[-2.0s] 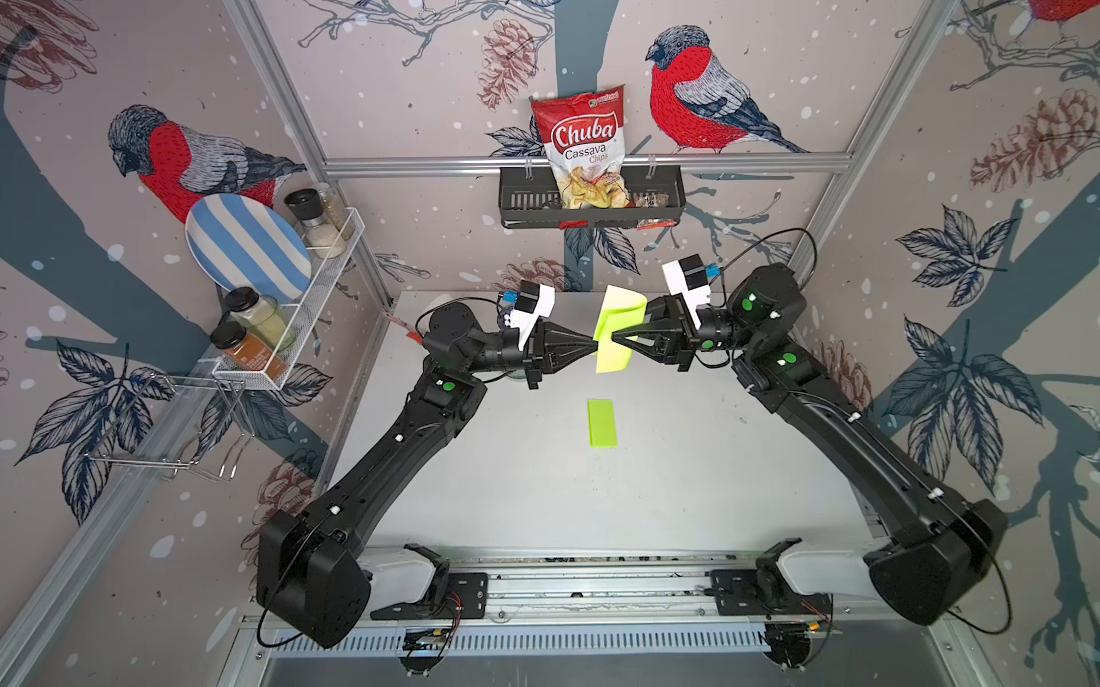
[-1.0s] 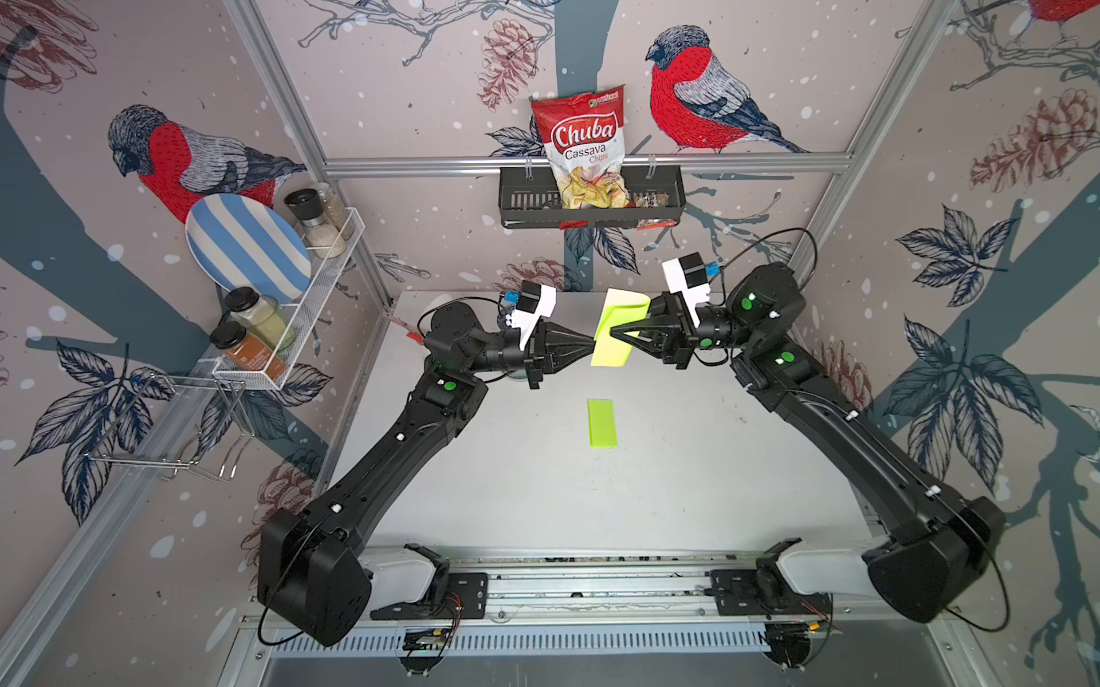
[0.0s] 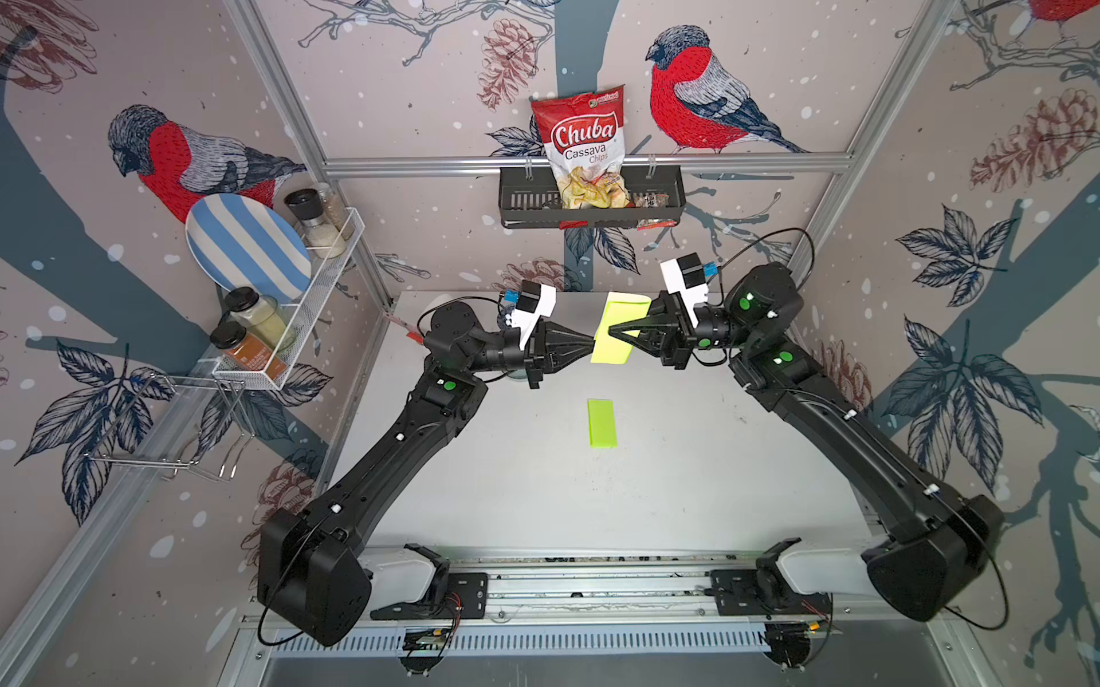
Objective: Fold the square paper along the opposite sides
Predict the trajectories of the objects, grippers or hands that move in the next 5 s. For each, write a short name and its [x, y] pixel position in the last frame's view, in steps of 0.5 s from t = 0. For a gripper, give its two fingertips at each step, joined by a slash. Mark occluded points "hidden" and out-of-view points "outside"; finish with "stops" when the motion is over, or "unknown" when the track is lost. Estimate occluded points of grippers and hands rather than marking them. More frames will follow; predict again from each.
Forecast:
yellow-green folded paper: [619, 326] [619, 326] [619, 326] [624, 326] [602, 344] [596, 350] stops
robot's left gripper: [598, 344]/[598, 344] [598, 343]/[598, 344] [598, 343]/[598, 344] [591, 334]/[596, 368] [588, 317]/[597, 347] [591, 324]/[594, 339] [592, 335]/[592, 336] stops
robot's right gripper: [610, 330]/[609, 324] [609, 328]/[609, 325] [609, 327]/[609, 326] [619, 322]/[619, 321] [588, 347]/[588, 346] [586, 349]/[586, 349] [587, 350]/[587, 350] [598, 344]/[598, 336] stops

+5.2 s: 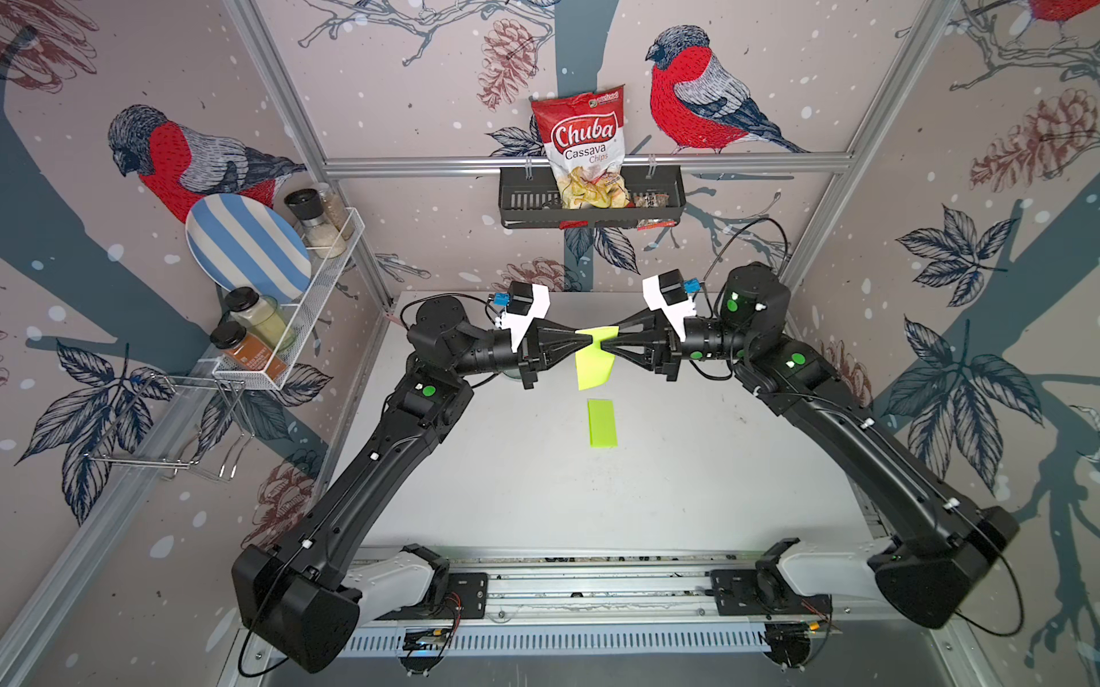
yellow-green folded paper: [595, 357] [595, 356] [595, 351] [593, 348] [593, 343] [591, 343] [591, 342] [592, 342] [600, 349] [616, 377] [632, 406]
robot's left gripper: [591, 337]/[591, 338] [591, 336]/[591, 336] [589, 329]/[589, 330] [587, 325]/[588, 326] [585, 323]/[585, 324] [583, 325]/[584, 325] [583, 324]/[583, 325] [584, 324]/[584, 325] [593, 333]/[593, 333] [629, 383]/[630, 383] [644, 409]/[645, 409]
robot's right gripper: [602, 345]/[602, 333] [602, 345]/[601, 340] [602, 349]/[602, 348] [603, 354]/[602, 351] [603, 362]/[603, 361] [607, 367]/[607, 365] [606, 370]/[606, 365] [608, 368]/[608, 366] [662, 344]/[699, 319] [716, 310]/[761, 306] [714, 313]/[757, 310]

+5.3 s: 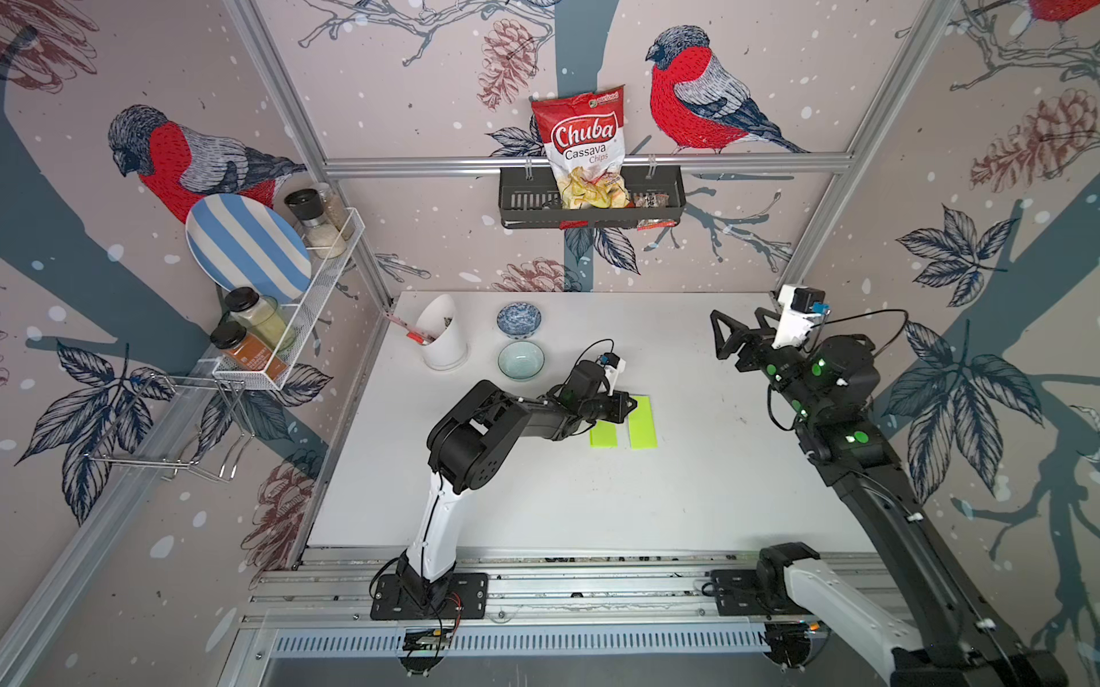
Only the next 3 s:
robot's left gripper: [637, 404]/[637, 404] [615, 392]/[646, 398] [562, 319]/[602, 331] [449, 380]/[483, 381] [419, 394]/[452, 388] [415, 388]/[458, 379] [418, 389]/[460, 382]
robot's right gripper: [715, 313]/[757, 310] [715, 313]/[757, 310] [741, 351]/[784, 363] [727, 390]/[770, 399] [735, 379]/[777, 389] stops

